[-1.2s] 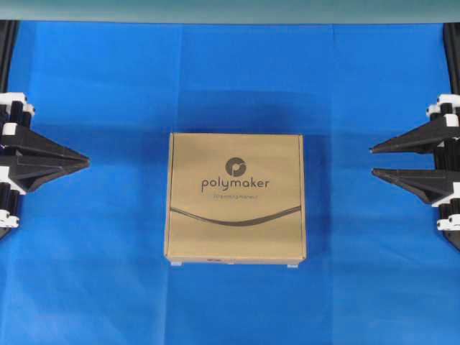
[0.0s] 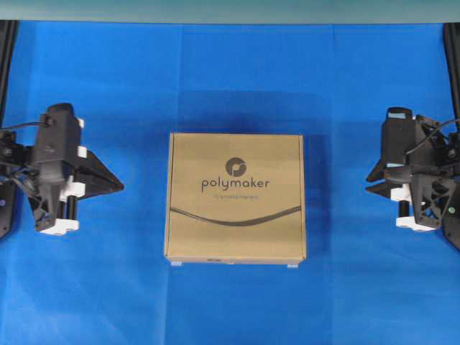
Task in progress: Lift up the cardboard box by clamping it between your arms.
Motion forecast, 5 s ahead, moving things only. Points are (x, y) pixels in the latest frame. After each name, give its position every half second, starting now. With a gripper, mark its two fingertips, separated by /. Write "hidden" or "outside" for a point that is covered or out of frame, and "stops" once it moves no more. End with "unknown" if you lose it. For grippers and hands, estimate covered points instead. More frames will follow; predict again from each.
brown Polymaker cardboard box: (236, 198) (236, 198) (236, 198) (236, 198) (237, 198) (235, 197) (232, 192) (232, 187) (236, 171) (242, 149) (242, 152)
left gripper: (124, 185)/(124, 188) (134, 185)/(135, 200) (145, 184)/(146, 211) (156, 184)/(158, 220) (168, 184)/(169, 221) (173, 183)/(172, 220) (170, 177)/(168, 214) (167, 169)/(165, 210) (161, 150)/(159, 196) (154, 123)/(151, 178) (156, 126)/(154, 180)
right gripper: (366, 180)/(365, 189) (354, 178)/(352, 195) (341, 177)/(339, 201) (326, 175)/(324, 206) (307, 175)/(306, 206) (299, 176)/(298, 208) (298, 173)/(296, 207) (301, 166)/(300, 201) (313, 145)/(314, 185) (332, 116)/(333, 164) (330, 120)/(331, 166)

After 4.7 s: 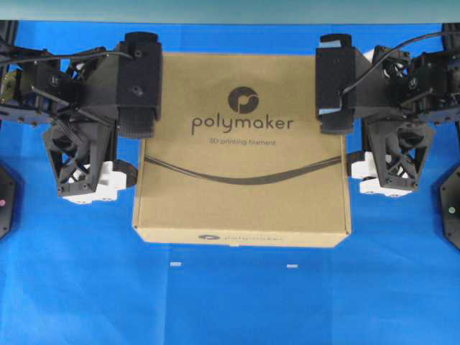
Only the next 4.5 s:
brown Polymaker cardboard box: (242, 149) (243, 154) (241, 164) (236, 181) (234, 190) stops
left gripper: (154, 123)/(151, 178) (157, 129)/(155, 182) (162, 143)/(161, 191) (168, 165)/(167, 206) (171, 176)/(170, 214) (173, 179)/(172, 216) (169, 170)/(167, 208) (156, 169)/(155, 208) (126, 168)/(126, 208) (119, 167)/(119, 208)
right gripper: (332, 116)/(333, 164) (328, 122)/(329, 167) (320, 137)/(320, 178) (305, 158)/(307, 193) (298, 167)/(300, 199) (298, 173)/(298, 205) (306, 176)/(305, 208) (315, 178)/(313, 211) (334, 175)/(332, 208) (341, 172)/(340, 205)

